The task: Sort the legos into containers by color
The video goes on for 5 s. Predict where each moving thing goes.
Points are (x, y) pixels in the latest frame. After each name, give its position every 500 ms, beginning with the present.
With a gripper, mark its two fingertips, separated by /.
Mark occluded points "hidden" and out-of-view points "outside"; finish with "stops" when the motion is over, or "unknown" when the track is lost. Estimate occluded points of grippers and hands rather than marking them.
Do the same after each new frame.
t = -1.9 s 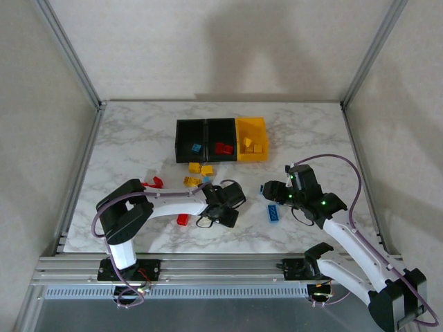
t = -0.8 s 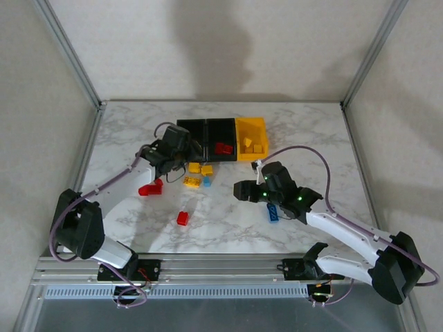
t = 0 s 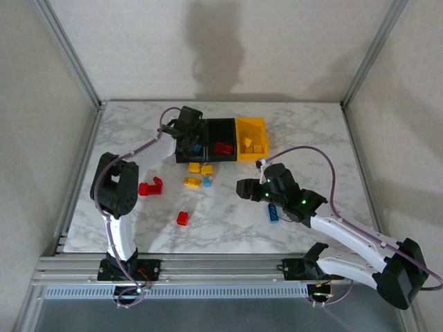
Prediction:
small blue lego brick: (206, 181) (206, 181) (206, 181) (206, 181) hidden hidden hidden hidden hidden hidden (199, 150)
robot's left gripper: (191, 140)/(197, 128) (191, 146)/(198, 132) (193, 144)/(203, 129) (201, 159)/(216, 149) (199, 183)/(215, 179) (202, 182)/(215, 180) (207, 181)/(211, 181) (201, 162)/(205, 161) (190, 134)/(194, 133) (188, 143)/(192, 142) (184, 144)/(195, 141)
robot's right gripper: (238, 185)/(250, 184) (240, 184)/(253, 183) (244, 185)/(257, 185) (255, 188)/(269, 190) (258, 190)/(272, 192) (258, 191)/(273, 194) (259, 191)/(273, 194) (244, 188)/(257, 189) (223, 172)/(236, 173) (222, 172)/(234, 173) (226, 172)/(238, 173)

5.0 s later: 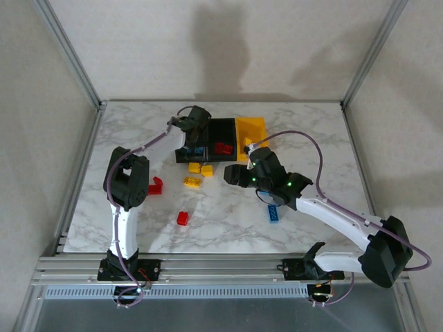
long blue lego brick: (273, 213) (273, 213) (273, 213) (273, 213) (273, 213) (266, 211) (261, 210) hidden hidden (188, 142) (187, 141)
robot's left gripper: (184, 144)/(195, 141) (189, 141)/(203, 138) (207, 171)/(220, 170) (231, 195)/(245, 196) (236, 201)/(251, 202) (206, 196)/(222, 193) (182, 187)/(197, 181) (158, 176)/(171, 167) (154, 175)/(166, 165) (154, 179)/(166, 169) (153, 178)/(165, 169)
robot's right gripper: (226, 172)/(238, 173) (236, 173)/(250, 175) (262, 169)/(277, 175) (278, 179)/(293, 187) (280, 193)/(294, 201) (264, 211)/(277, 217) (247, 196)/(253, 197) (210, 159)/(215, 159) (185, 142)/(190, 142) stops

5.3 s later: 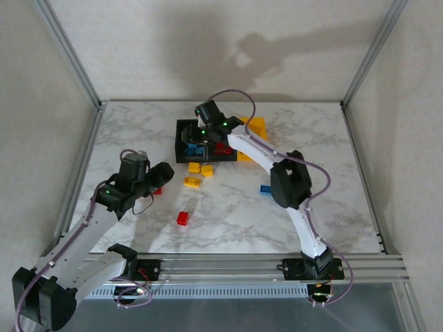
long blue lego brick: hidden (282, 196) (282, 196) hidden hidden hidden hidden (219, 147) (195, 138) (189, 136) (183, 147)
robot's left gripper: (157, 179)/(170, 170) (195, 188)/(208, 185) (222, 198)/(237, 199) (222, 199)/(237, 199) (222, 198)/(236, 199) (221, 197)/(235, 198) (200, 182)/(214, 179) (162, 172)/(175, 164) (157, 173)/(170, 165) (158, 177)/(170, 169) (158, 178)/(170, 169)
robot's right gripper: (186, 138)/(195, 140) (234, 164)/(246, 166) (273, 188)/(288, 194) (273, 198)/(288, 205) (276, 199)/(287, 204) (281, 200)/(287, 203) (260, 176)/(267, 177) (216, 157)/(222, 157) (189, 142)/(195, 143) (187, 139)/(194, 140) (185, 138)/(194, 140)

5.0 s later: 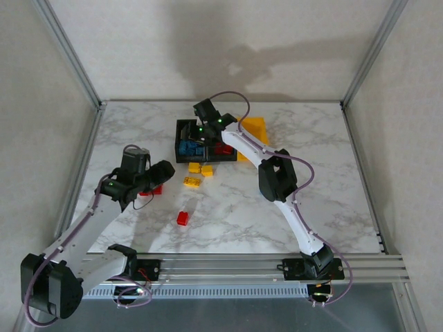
long blue lego brick: (269, 190) (269, 190) (269, 190) (269, 190) (269, 190) (268, 190) (266, 189) (256, 171) (223, 147) (195, 141) (188, 139)
robot's left gripper: (158, 178)/(170, 169) (173, 183)/(186, 177) (205, 199)/(219, 198) (212, 198)/(227, 198) (211, 198)/(226, 198) (211, 198)/(225, 197) (210, 197)/(225, 197) (202, 188)/(217, 186) (160, 174)/(173, 166) (159, 179)/(171, 170) (158, 180)/(171, 171)
robot's right gripper: (185, 138)/(194, 140) (205, 148)/(216, 149) (256, 177)/(274, 181) (264, 189)/(281, 200) (263, 181)/(273, 198) (267, 182)/(275, 200) (267, 187)/(271, 195) (261, 176)/(264, 181) (224, 142)/(228, 146) (193, 137)/(198, 140) (186, 134)/(193, 138)

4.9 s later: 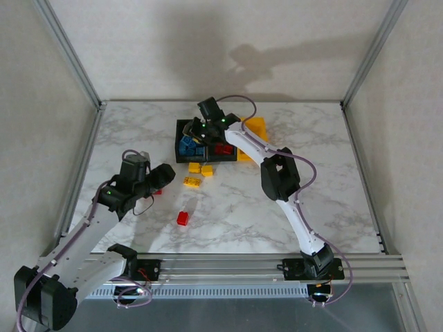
robot's left gripper: (159, 180)/(171, 171) (158, 181)/(170, 173) (163, 186)/(177, 179) (173, 186)/(196, 181) (182, 180)/(205, 180) (185, 181)/(202, 183) (187, 177)/(202, 179) (209, 161)/(223, 162) (237, 144)/(251, 145) (249, 140)/(262, 140) (249, 137)/(264, 137)
robot's right gripper: (186, 134)/(192, 138) (186, 135)/(194, 140) (202, 148)/(212, 151) (234, 183)/(246, 185) (251, 190)/(264, 193) (256, 188)/(268, 192) (253, 190)/(264, 193) (256, 185)/(267, 189) (272, 181)/(282, 187) (275, 183)/(284, 189) (276, 186)/(286, 191)

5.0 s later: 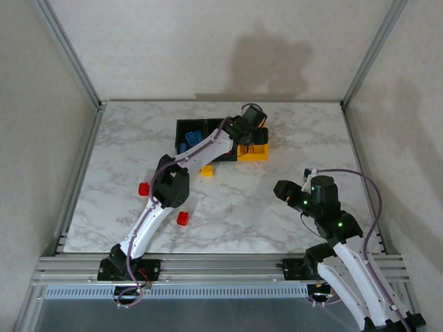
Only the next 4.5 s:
robot's left gripper: (249, 137)/(264, 137) (249, 136)/(266, 135) (227, 138)/(247, 137) (174, 175)/(193, 171) (158, 188)/(177, 181) (158, 189)/(177, 182) (158, 189)/(176, 182) (178, 190)/(195, 184) (193, 182)/(210, 177) (194, 184)/(211, 178)
robot's right gripper: (276, 186)/(286, 191) (276, 186)/(286, 191) (270, 185)/(281, 190) (228, 180)/(242, 181) (206, 173)/(222, 172) (200, 169)/(215, 168) (205, 172)/(214, 172) (223, 166)/(232, 165) (249, 138)/(257, 141) (247, 129)/(256, 133)

